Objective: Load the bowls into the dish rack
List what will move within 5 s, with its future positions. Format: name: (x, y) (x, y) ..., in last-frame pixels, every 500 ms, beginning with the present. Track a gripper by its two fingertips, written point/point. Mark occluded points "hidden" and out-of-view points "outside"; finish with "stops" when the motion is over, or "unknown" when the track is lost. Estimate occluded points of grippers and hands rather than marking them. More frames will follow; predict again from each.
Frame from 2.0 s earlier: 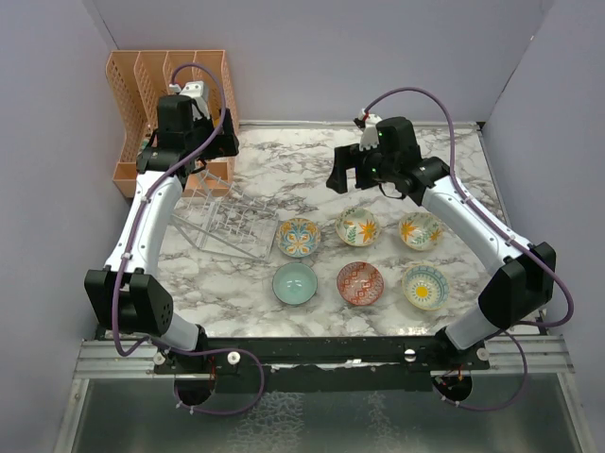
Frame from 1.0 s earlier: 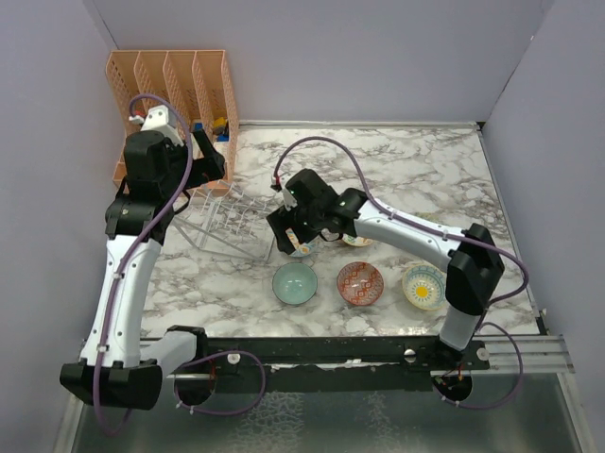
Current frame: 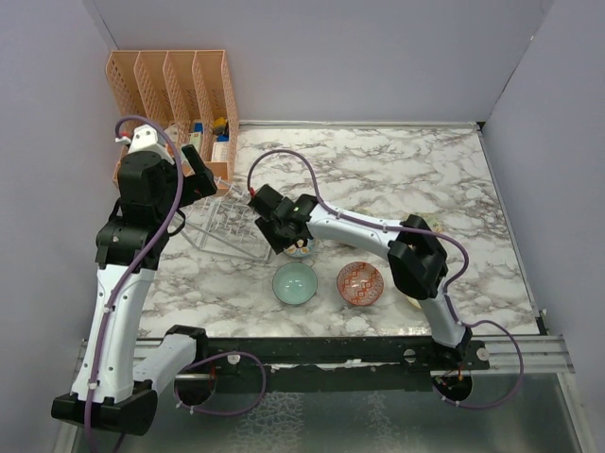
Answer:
blue and orange patterned bowl: (299, 237) (299, 236) (302, 232) (289, 227) (277, 221) (272, 209) (266, 210) (258, 220) (255, 221) stops
robot's right gripper: (279, 247)/(291, 238) (285, 250)/(296, 242) (295, 242)/(296, 241) (277, 225)/(279, 224) (276, 202)/(277, 202) (269, 208)/(270, 208) (271, 191)/(271, 192) (262, 207)/(262, 209) (261, 209)/(261, 210) (254, 205)/(254, 206) (254, 211)/(254, 212)

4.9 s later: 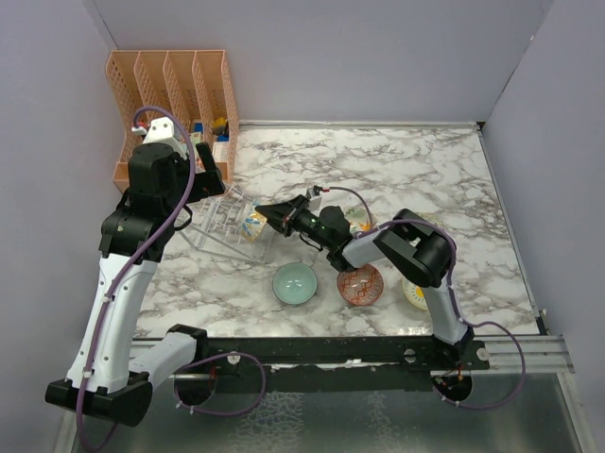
blue and orange patterned bowl: (252, 222) (252, 225) (257, 227) (285, 214) (293, 205) (292, 199) (293, 204) (294, 207) (292, 204) (283, 196) (265, 205)
robot's right gripper: (256, 210)/(256, 211) (254, 204)/(253, 226) (254, 202)/(259, 225) (253, 222)/(265, 245) (253, 216)/(272, 235) (258, 199)/(287, 191) (266, 216)/(283, 193) (269, 218)/(280, 208) (278, 212)/(279, 211) (275, 206)/(276, 206) (267, 202)/(268, 203)

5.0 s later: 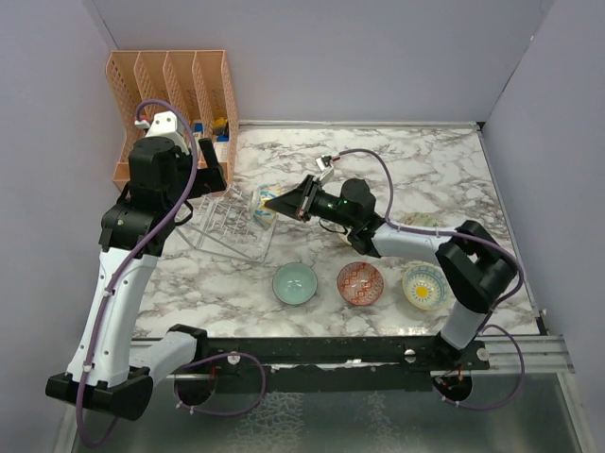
blue and orange patterned bowl: (265, 205) (252, 216) (250, 219) (248, 222) (249, 226) stops
robot's right gripper: (267, 203)/(268, 203) (260, 207)/(260, 208) (256, 214)/(256, 215) (251, 211)/(251, 212) (253, 216)/(253, 224) (253, 217)/(255, 231) (260, 223)/(268, 241) (287, 210)/(303, 222) (321, 224)/(347, 219) (331, 236)/(352, 229) (345, 236)/(348, 235)

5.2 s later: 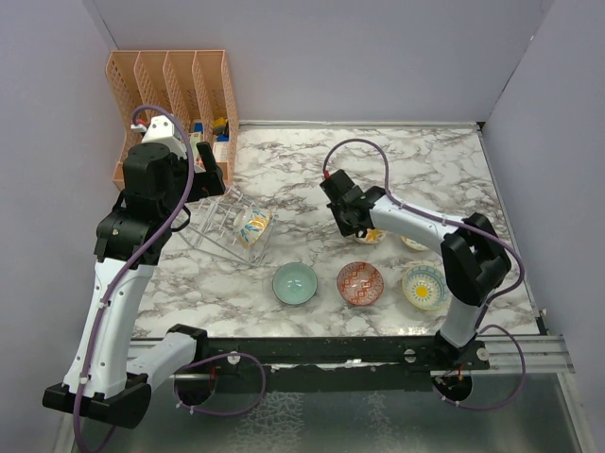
white bowl with orange flowers and leaves: (365, 226) (319, 200) (267, 189) (239, 202) (236, 212) (238, 218) stops
robot's left gripper: (180, 176)/(220, 170) (178, 174)/(219, 168) (172, 161)/(214, 155) (169, 159)/(212, 153) (168, 160)/(211, 155) stops
robot's right gripper: (348, 230)/(349, 229) (310, 202)/(311, 201) (273, 184)/(273, 185) (244, 195)/(244, 196) (245, 200)/(245, 202) (245, 209)/(245, 211) (244, 205)/(244, 211) (245, 211)/(246, 219) (243, 205)/(245, 218) (252, 205)/(256, 220) (271, 210)/(280, 224)

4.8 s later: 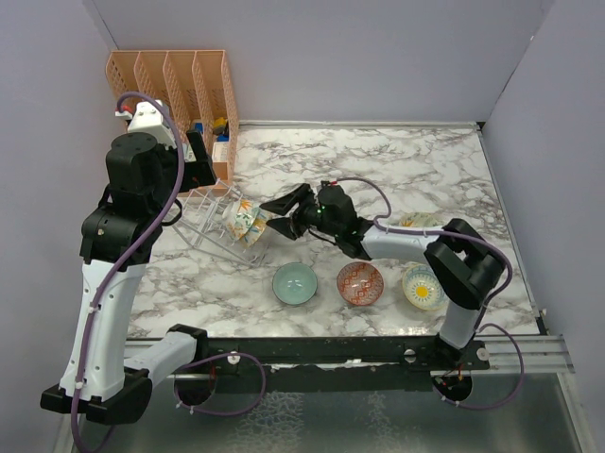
white bowl with orange flowers and leaves: (421, 231) hidden (421, 231) (421, 231) (421, 231) (425, 231) (361, 183) (279, 177) (241, 184) (228, 201) (226, 210)
robot's left gripper: (166, 163)/(209, 158) (166, 163)/(209, 158) (174, 163)/(215, 157) (177, 164)/(218, 158) (176, 165)/(218, 160) (176, 171)/(218, 167) (172, 166)/(215, 161) (170, 157)/(213, 152) (170, 159)/(213, 154) stops
robot's right gripper: (262, 208)/(267, 223) (289, 213)/(308, 221) (364, 224)/(393, 227) (386, 228)/(409, 230) (393, 236)/(409, 236) (406, 229)/(408, 229) (361, 179)/(362, 179) (287, 161)/(288, 162) (249, 174)/(248, 175) (238, 190)/(237, 191) (237, 198)/(236, 200)

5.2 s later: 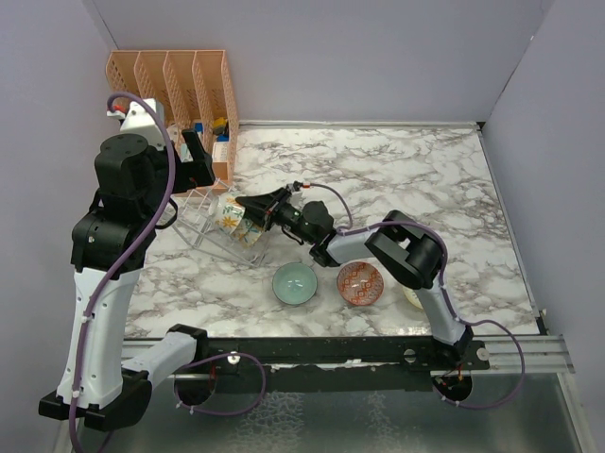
yellow and teal sun-pattern bowl: (425, 287) (425, 287) (425, 287) (425, 287) (425, 287) (426, 286) (432, 283) (414, 244) (348, 195) (257, 184) (218, 180)
robot's left gripper: (166, 161)/(209, 156) (166, 161)/(210, 156) (168, 161)/(211, 155) (168, 162)/(211, 156) (172, 165)/(214, 160) (177, 170)/(218, 166) (175, 171)/(217, 166) (174, 170)/(216, 166) (167, 152)/(211, 147) (164, 142)/(208, 136) (161, 143)/(206, 138)
robot's right gripper: (237, 199)/(236, 202) (241, 199)/(239, 209) (246, 199)/(244, 211) (264, 192)/(263, 204) (345, 194)/(369, 211) (402, 264)/(429, 275) (407, 274)/(418, 277) (408, 254)/(410, 255) (342, 156)/(343, 157) (250, 160)/(250, 161) (228, 165)/(227, 167)

